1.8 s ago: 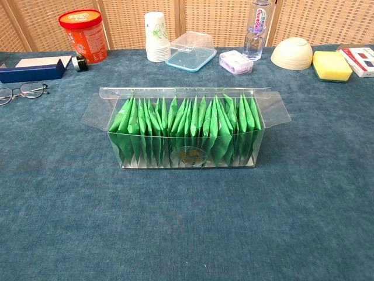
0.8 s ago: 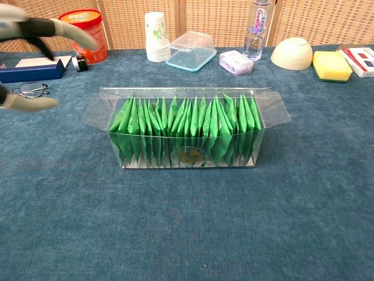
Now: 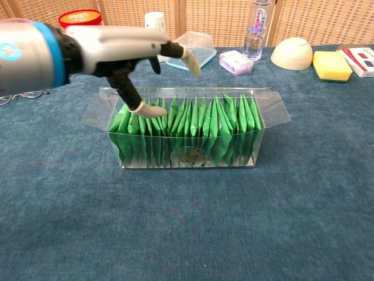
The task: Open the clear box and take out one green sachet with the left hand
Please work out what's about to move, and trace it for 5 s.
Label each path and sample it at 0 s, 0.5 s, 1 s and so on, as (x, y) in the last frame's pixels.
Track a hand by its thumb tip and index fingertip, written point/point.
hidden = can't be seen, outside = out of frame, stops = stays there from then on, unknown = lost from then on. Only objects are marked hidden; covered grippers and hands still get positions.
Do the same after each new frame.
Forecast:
clear plastic box: (186, 126) (186, 123) (186, 113) (186, 110) (186, 107) (187, 103) (186, 104) (186, 107) stops
five-fingered robot hand: (166, 112)/(199, 74) (183, 100)/(203, 84) (185, 81)/(200, 74) (187, 72)/(200, 70) (186, 62)/(194, 67) (183, 57)/(184, 68) (182, 57)/(181, 57) (180, 51)/(181, 29) (165, 11)/(178, 0) (146, 39)/(173, 20) (184, 65)/(206, 53)

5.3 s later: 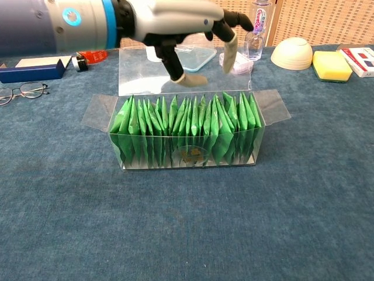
green sachet: (213, 128) (213, 128) (213, 128) (211, 130) (211, 127) (212, 128) (212, 128) (211, 124) (211, 115) (207, 97) (197, 71)
green sachet: (222, 130) (222, 130) (222, 130) (219, 130) (219, 127) (220, 128) (220, 128) (221, 126) (221, 121) (224, 113) (230, 102)
five-fingered robot hand: (206, 81)/(226, 72) (211, 100)/(227, 93) (212, 109)/(226, 102) (209, 112)/(217, 107) (210, 109)/(215, 104) (210, 109)/(218, 105) (210, 110)/(218, 106) (211, 105)/(216, 103) (211, 94)/(215, 94) (210, 74)/(214, 73) (205, 44)/(209, 40)

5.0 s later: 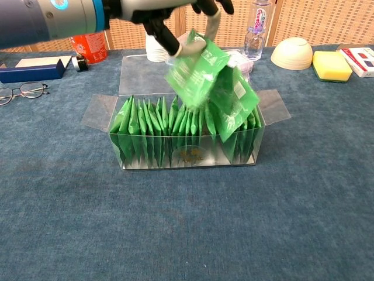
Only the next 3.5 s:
green sachet: (197, 71) (189, 38) (103, 11) (47, 35) (52, 79) (78, 105) stops
green sachet: (230, 102) (193, 109) stops
five-fingered robot hand: (205, 44)/(209, 40) (198, 8)/(203, 4) outside outside (56, 40)/(70, 26) (54, 32)/(70, 13) outside outside

